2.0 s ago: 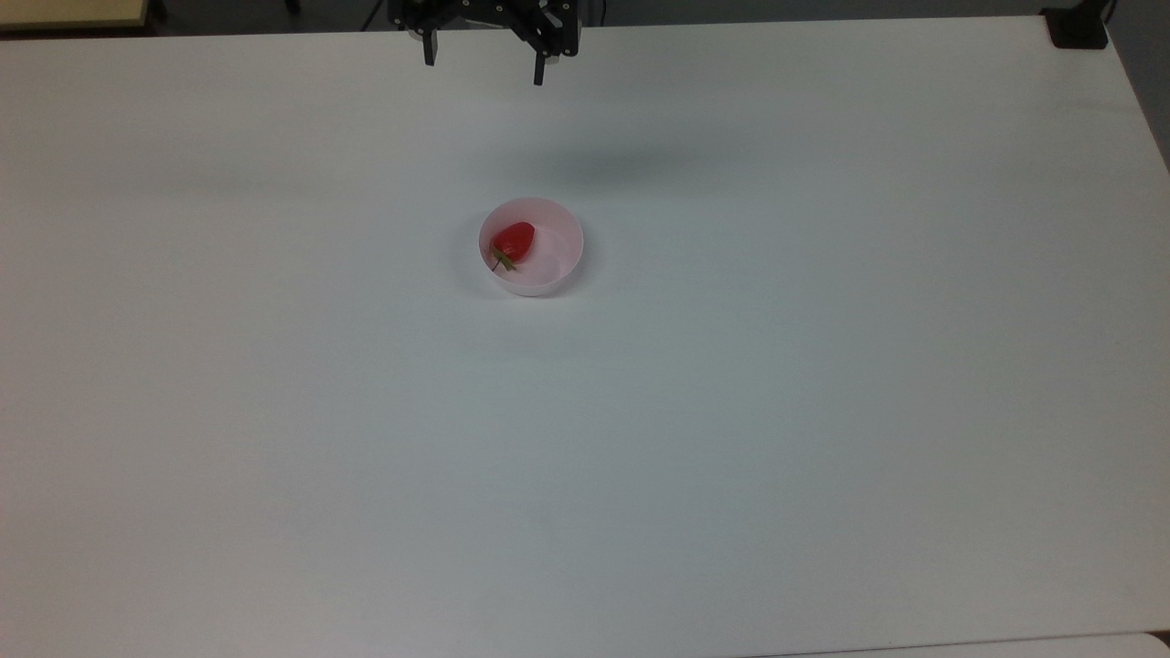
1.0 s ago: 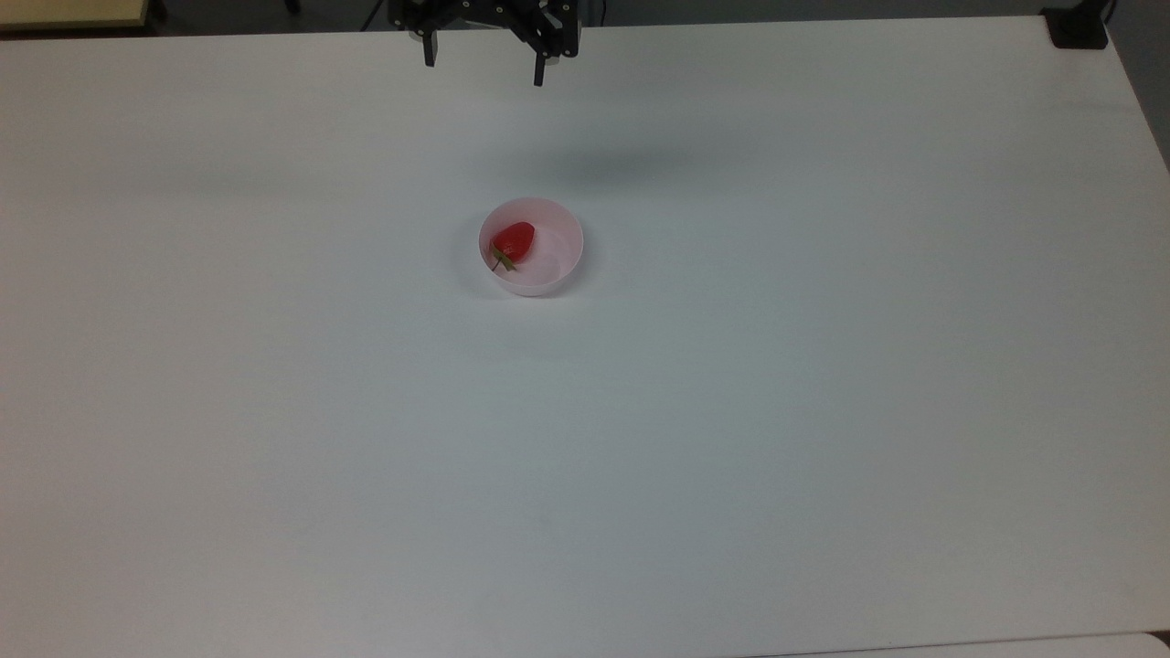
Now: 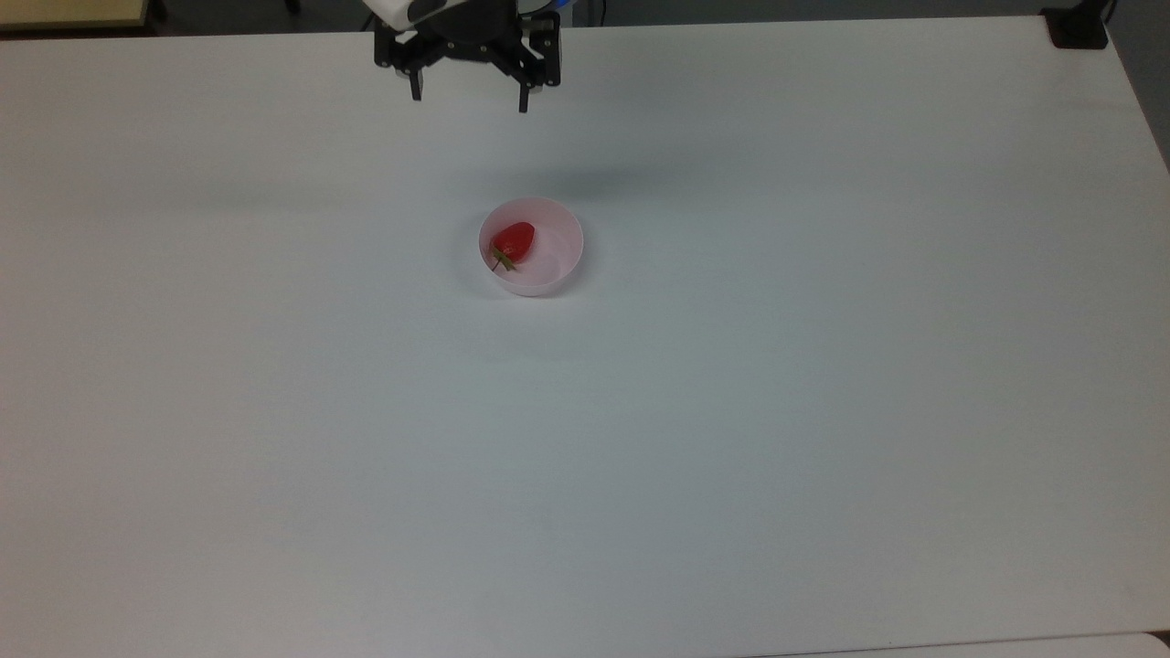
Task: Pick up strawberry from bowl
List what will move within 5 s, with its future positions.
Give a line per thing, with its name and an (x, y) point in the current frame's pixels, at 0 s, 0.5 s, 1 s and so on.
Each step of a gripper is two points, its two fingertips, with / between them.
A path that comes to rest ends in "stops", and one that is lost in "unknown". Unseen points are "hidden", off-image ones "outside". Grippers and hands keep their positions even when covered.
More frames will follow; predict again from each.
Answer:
gripper: (426, 96)/(518, 108) (452, 171)/(517, 177) (487, 210)/(532, 210) (497, 231)/(540, 218) (512, 257)/(550, 234) (508, 268)/(541, 240) (506, 271)/(536, 241) (515, 268)/(535, 249) (518, 265)/(530, 253) (516, 264)/(529, 251) (500, 261)/(535, 229)

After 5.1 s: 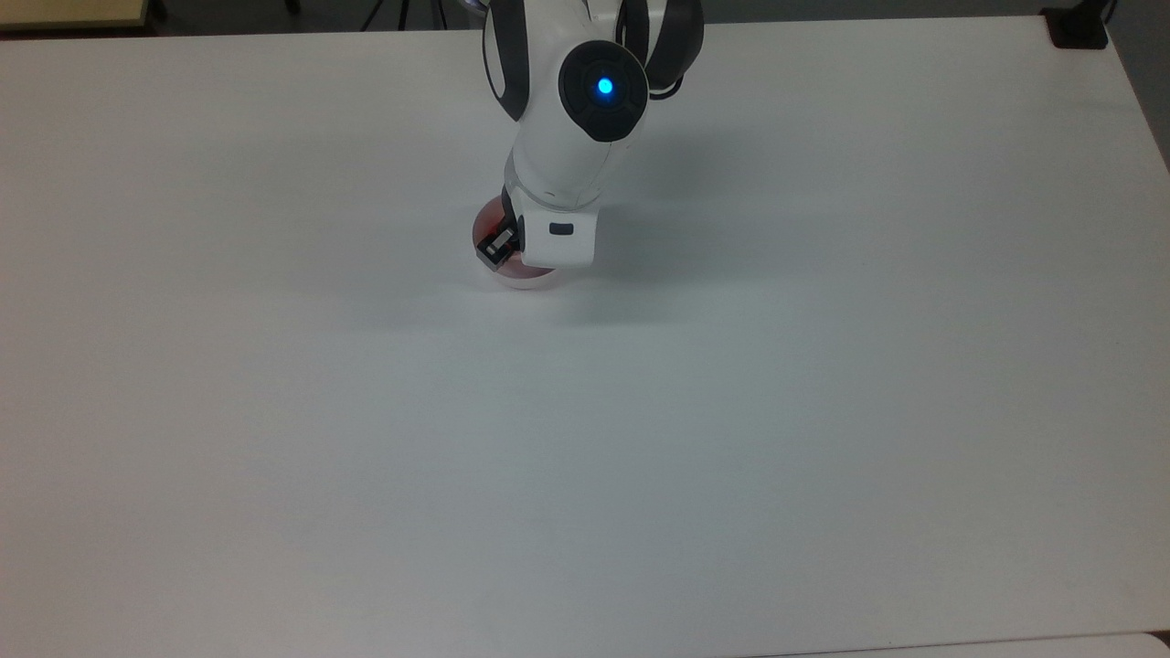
gripper: (501, 260)/(535, 229) (504, 264)/(535, 235) (509, 265)/(532, 243) (516, 259)/(524, 252) (505, 248)/(524, 232) (501, 251)/(528, 226) (490, 250)/(516, 224) (493, 246)/(508, 231) (493, 248)/(509, 234) (499, 252)/(515, 239) (492, 256)/(525, 230)

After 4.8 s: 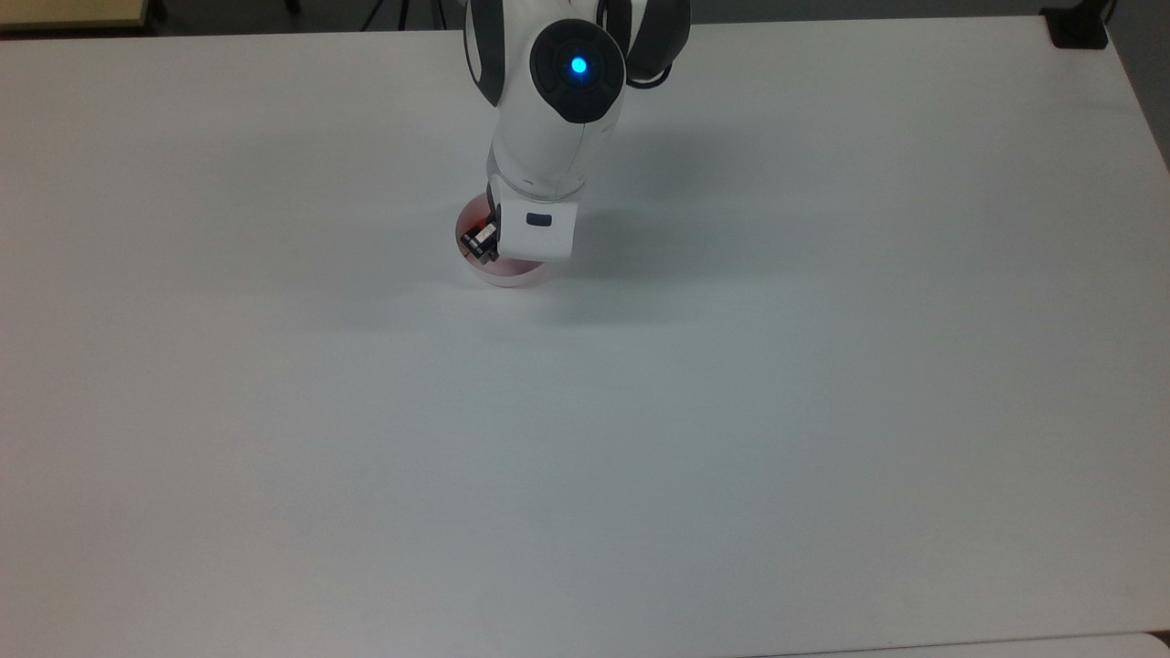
red strawberry: (484, 230) (484, 230) (477, 234) (473, 238) (473, 238) (468, 239) (462, 243) stops
translucent pink bowl: (508, 238) (508, 238) (498, 243) (484, 247) (483, 245) stops
gripper: (494, 255)/(522, 233) (489, 259)/(524, 229) (468, 262)/(505, 226) (467, 259)/(494, 232) (468, 256)/(491, 233) (476, 250)/(489, 237) (462, 255)/(500, 220) (459, 246)/(506, 220) (454, 236)/(510, 228) (454, 224)/(508, 236) (446, 224)/(494, 244)

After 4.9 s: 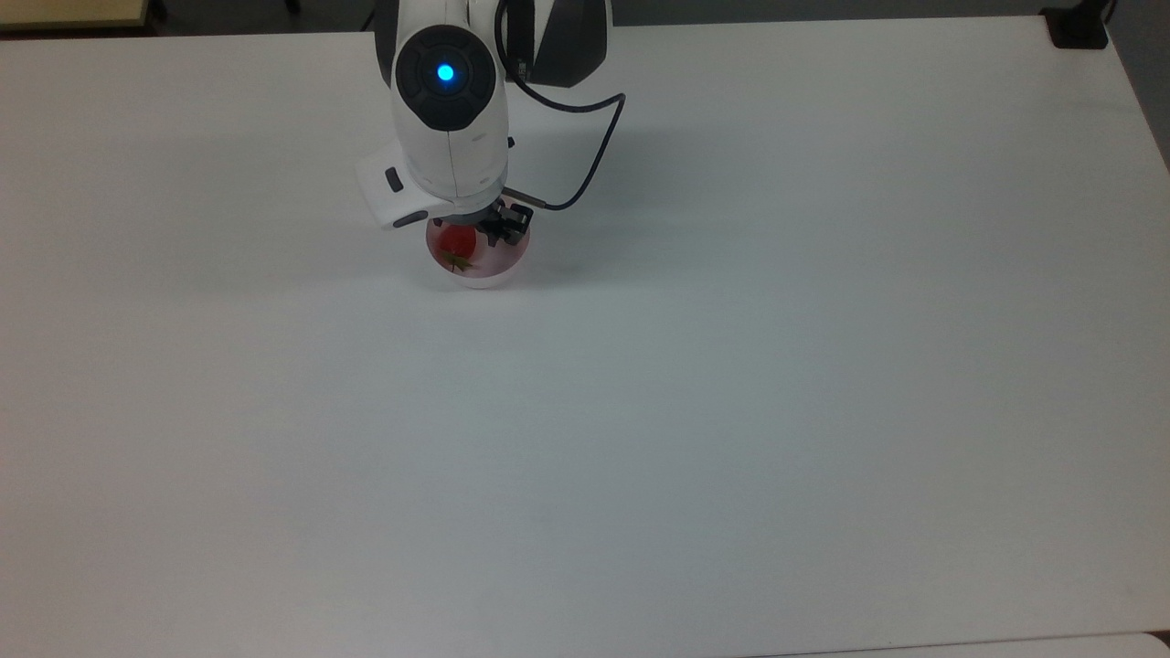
red strawberry: (459, 243) (459, 243) (461, 247) (464, 253) (464, 249) (429, 243) (358, 268) (291, 297) (265, 302) stops
gripper: (446, 222)/(494, 241) (447, 235)/(494, 255) (448, 242)/(497, 263) (455, 251)/(489, 265) (454, 249)/(486, 262) (436, 234)/(471, 243) (341, 266)/(377, 274) (282, 291)/(320, 302) (257, 280)/(335, 302) (327, 197)/(415, 216) (378, 120)/(472, 136)

